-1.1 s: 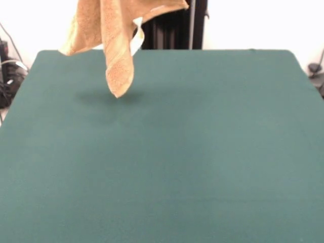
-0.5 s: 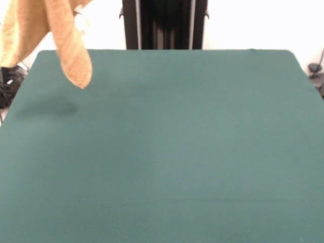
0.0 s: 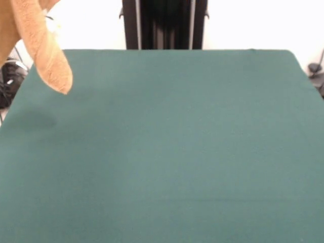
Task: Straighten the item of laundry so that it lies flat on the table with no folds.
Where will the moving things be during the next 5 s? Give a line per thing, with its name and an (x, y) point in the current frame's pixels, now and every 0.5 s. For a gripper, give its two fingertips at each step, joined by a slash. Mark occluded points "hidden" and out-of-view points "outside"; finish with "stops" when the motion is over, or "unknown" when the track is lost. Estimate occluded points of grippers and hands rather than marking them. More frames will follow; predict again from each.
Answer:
orange towel: (20, 18) (16, 22) (28, 33) (74, 64) (103, 99) (119, 118) (120, 120) (111, 110) (100, 97) (99, 82) (107, 76)
gripper: outside outside outside outside (100, 40)/(100, 40) (118, 59)/(118, 59) (120, 57)/(120, 57) (109, 42)/(109, 42) (94, 24)/(94, 24) (99, 12)/(99, 12) (106, 12)/(106, 12)

